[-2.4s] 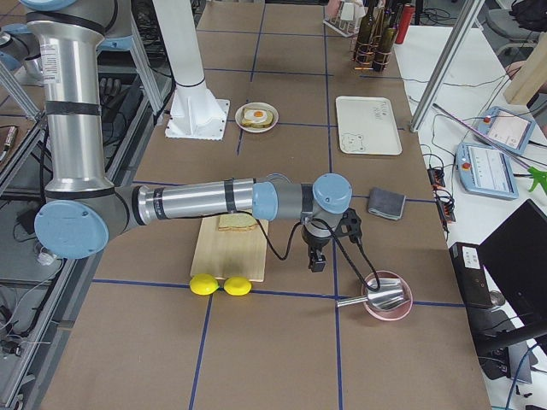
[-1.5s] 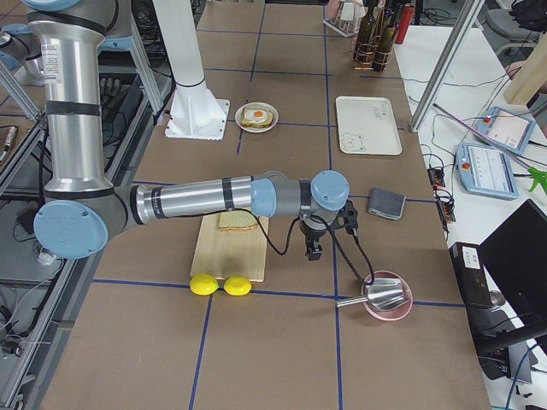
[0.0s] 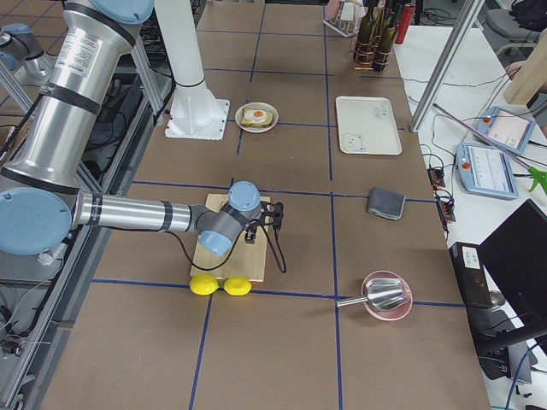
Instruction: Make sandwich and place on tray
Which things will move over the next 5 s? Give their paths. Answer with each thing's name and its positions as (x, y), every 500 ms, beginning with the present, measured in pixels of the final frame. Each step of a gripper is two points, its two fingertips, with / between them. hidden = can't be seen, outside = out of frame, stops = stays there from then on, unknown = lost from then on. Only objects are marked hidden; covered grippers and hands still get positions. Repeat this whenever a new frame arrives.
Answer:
plain bread slice: (237, 221) (237, 221) (237, 221) (237, 221) (237, 221) hidden hidden (264, 111) (259, 110) stops
robot's left gripper: outside outside outside outside outside outside outside outside outside outside/(312, 1) (313, 18)/(305, 21)
robot's right gripper: (256, 215)/(253, 237) (247, 216)/(244, 235) (240, 217)/(238, 232) (237, 220)/(236, 229) (235, 225)/(235, 226) (239, 204)/(239, 205) (259, 154)/(259, 155) (263, 120)/(263, 121) (254, 115)/(254, 116) (252, 114)/(252, 115) (257, 107)/(253, 120)

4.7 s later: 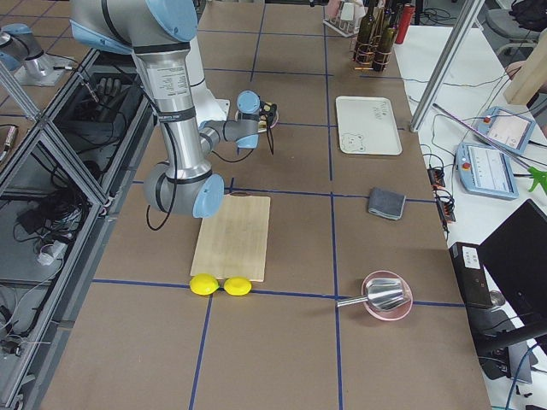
plain bread slice: (256, 109) (256, 109) (256, 109) (256, 109) (256, 109) (256, 109) (256, 109) (261, 107) (274, 101) (290, 96) (325, 96)
round white plate: (256, 118) (256, 118) (256, 118) (256, 118) (256, 118) (256, 118) (256, 118) (261, 116) (274, 110) (290, 105) (325, 105)
bread slice with fried egg: (256, 118) (256, 118) (256, 118) (256, 118) (256, 118) (256, 118) (256, 118) (261, 116) (274, 110) (290, 105) (325, 104)
robot's left gripper: (317, 2)/(310, 7) (306, 28)/(299, 30) (278, 54)/(276, 54) (260, 83)/(261, 86) (259, 97)/(260, 99) (256, 101)/(257, 103) (254, 105)/(254, 107) (253, 107)/(253, 108) (253, 105)/(253, 105) (277, 96)/(277, 96) (305, 94)/(306, 94)
robot's right gripper: (253, 113)/(252, 115) (262, 104)/(256, 122) (284, 121)/(276, 140) (302, 140)/(294, 162) (302, 145)/(295, 167) (302, 147)/(295, 169) (302, 147)/(295, 169) (301, 148)/(294, 170) (301, 149)/(293, 171) (297, 154)/(290, 176) (291, 161)/(284, 184)

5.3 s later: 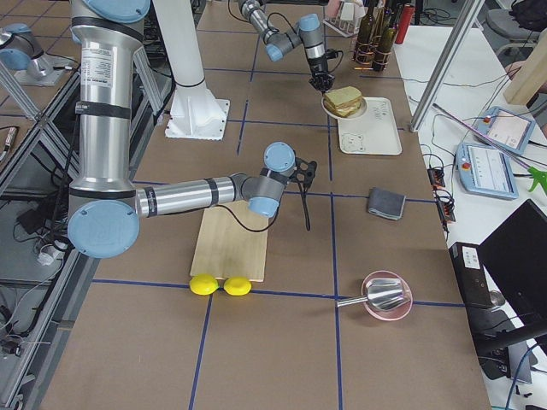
plain bread slice: (344, 96) (354, 101) (364, 106) (369, 110) stops
round white plate: (344, 105) (355, 110) (365, 115) (371, 119) stops
bread slice with fried egg: (344, 104) (354, 109) (365, 114) (370, 118) stops
robot's left gripper: (322, 98)/(323, 98) (340, 105)/(341, 105) (347, 111)/(348, 111) (349, 111)/(350, 111) (348, 107)/(351, 107) (331, 88)/(334, 88) (317, 57)/(318, 58) (320, 22)/(319, 25) outside outside outside
robot's right gripper: (290, 163)/(283, 186) (291, 164)/(284, 186) (292, 164)/(285, 186) (292, 163)/(285, 186) (292, 163)/(285, 186) (295, 165)/(288, 187) (304, 180)/(298, 204) (309, 215)/(311, 241) (308, 237)/(310, 267) (295, 244)/(298, 274) (282, 236)/(285, 265)

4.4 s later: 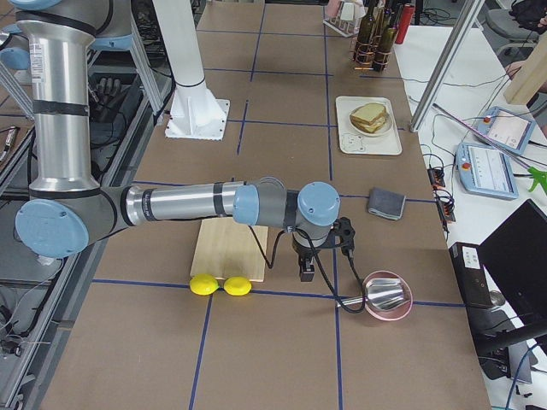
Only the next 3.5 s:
robot's right gripper: (297, 244)/(300, 274) (284, 237)/(287, 266) (276, 237)/(280, 266) (277, 236)/(282, 265) (275, 238)/(279, 266) (275, 237)/(279, 265) (275, 230)/(280, 259) (273, 231)/(278, 260)

